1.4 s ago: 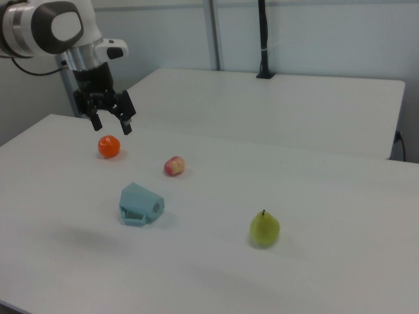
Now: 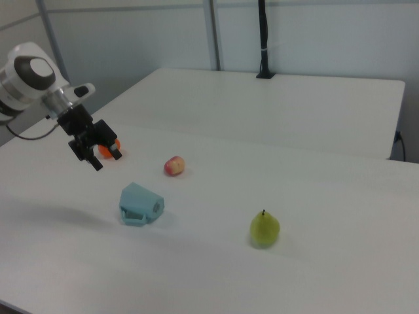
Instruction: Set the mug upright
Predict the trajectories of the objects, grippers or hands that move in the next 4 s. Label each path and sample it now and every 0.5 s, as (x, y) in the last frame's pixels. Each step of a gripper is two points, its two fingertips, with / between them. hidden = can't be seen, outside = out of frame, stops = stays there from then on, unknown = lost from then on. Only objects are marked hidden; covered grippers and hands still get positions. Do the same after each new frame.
teal mug: (140, 204) (140, 204) (141, 206) (136, 203) (128, 199) (121, 194) (119, 189) (116, 184) (115, 183)
black robot gripper: (99, 169)/(118, 158) (115, 195)/(130, 182) (126, 204)/(140, 194) (127, 200)/(140, 194) (126, 194)/(135, 191) (125, 188)/(132, 189) (122, 181)/(136, 184) (119, 174)/(139, 179) (118, 152)/(143, 158)

